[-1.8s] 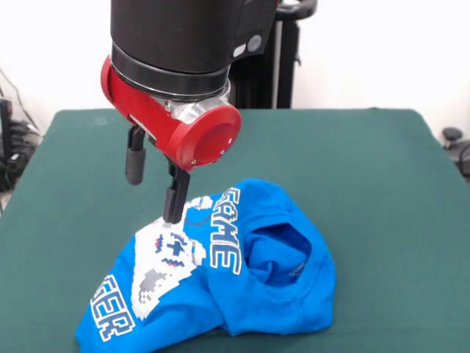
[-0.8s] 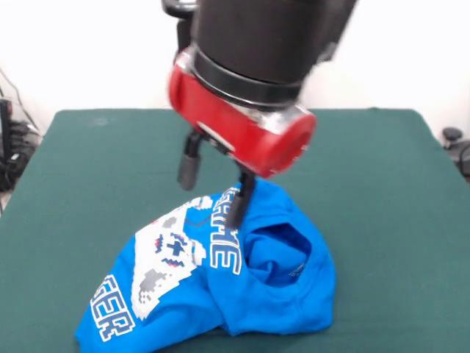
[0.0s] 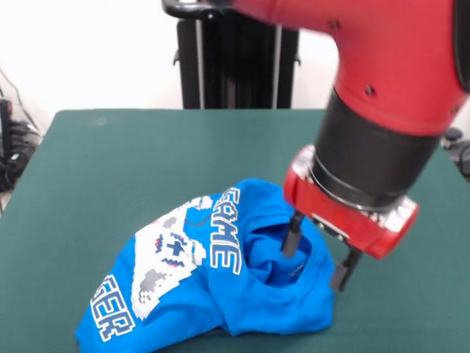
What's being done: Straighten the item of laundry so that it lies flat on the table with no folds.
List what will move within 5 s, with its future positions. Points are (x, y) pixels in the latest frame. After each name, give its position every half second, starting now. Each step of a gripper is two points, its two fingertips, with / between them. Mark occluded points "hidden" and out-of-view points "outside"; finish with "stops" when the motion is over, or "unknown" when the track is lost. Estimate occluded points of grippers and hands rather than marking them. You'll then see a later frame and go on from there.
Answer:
blue printed T-shirt: (213, 272) (213, 272) (213, 272) (213, 272) (213, 272) (213, 272) (213, 272) (213, 272) (213, 272) (214, 273) (228, 276)
gripper: (329, 287)/(293, 262) (339, 298)/(305, 274) (336, 292)/(304, 268) (342, 268)/(311, 245) (353, 261)/(322, 240) (361, 285)/(328, 265) (345, 290)/(313, 271) (314, 279)/(286, 260) (302, 287)/(275, 270) (309, 294)/(282, 278) (339, 296)/(310, 281)

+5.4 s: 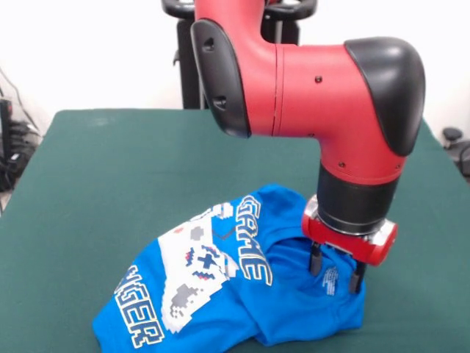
blue printed T-shirt: (237, 279) (237, 279) (238, 278) (247, 277) (257, 276) (262, 275) stops
gripper: (351, 292)/(321, 278) (350, 289)/(321, 274) (351, 289)/(321, 274) (361, 284)/(332, 269) (384, 272)/(353, 258) (392, 276)/(360, 261) (388, 290)/(354, 274) (380, 290)/(347, 274) (368, 304)/(335, 288) (381, 310)/(348, 295) (389, 308)/(356, 293)

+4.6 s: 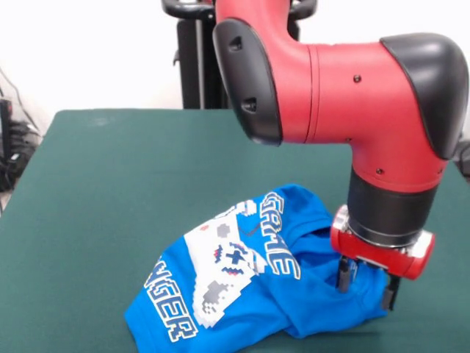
blue printed T-shirt: (262, 275) (262, 275) (262, 275) (262, 275) (262, 275) (262, 276) (262, 279) (263, 280) (264, 279) (254, 268) (219, 239)
gripper: (385, 310)/(351, 295) (390, 307)/(357, 293) (391, 302)/(358, 288) (391, 295)/(359, 281) (376, 298)/(345, 284) (377, 303)/(347, 289) (382, 316)/(351, 301) (380, 316)/(368, 310) (380, 313)/(380, 313) (363, 260)/(363, 260) (264, 161)/(264, 161)

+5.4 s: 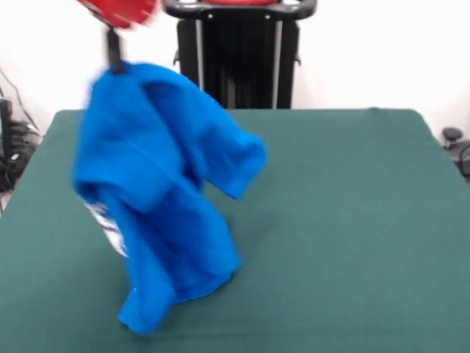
blue printed T-shirt: (160, 184) (93, 144) (71, 117) (103, 90) (128, 59) (64, 67) (33, 79) (12, 89) (0, 92) (0, 103) (0, 121)
gripper: (109, 80)/(109, 80) (14, 18)/(14, 18) (69, 5)/(69, 5) outside outside outside outside outside outside outside outside

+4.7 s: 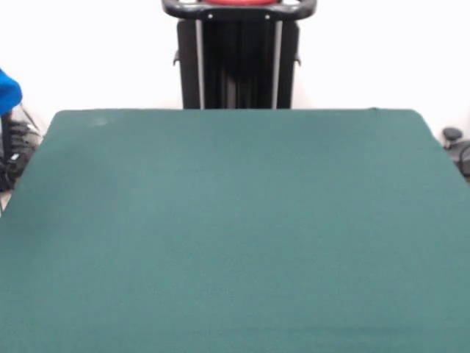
blue printed T-shirt: (0, 114) (0, 125) (0, 137) (0, 149) (0, 163) (18, 182) (62, 201) (110, 207) (149, 203) (187, 199) (214, 197)
gripper: outside outside outside outside outside (48, 119)/(48, 119) (120, 157)/(120, 157) (197, 169)/(197, 169) (220, 160)/(220, 160) (267, 151)/(267, 151) (298, 152)/(298, 152)

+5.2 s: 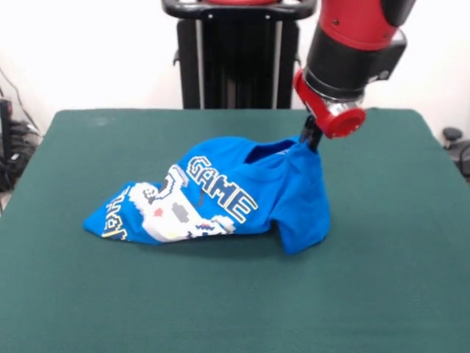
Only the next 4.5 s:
blue printed T-shirt: (222, 196) (228, 201) (224, 207) stops
gripper: (304, 151)/(304, 151) (310, 154)/(300, 135) (262, 145)/(255, 121) (214, 181)/(208, 157) (222, 226)/(215, 201) (264, 240)/(254, 213) (321, 240)/(310, 212) (346, 257)/(334, 229) (332, 262)/(324, 236) (324, 249)/(318, 225)

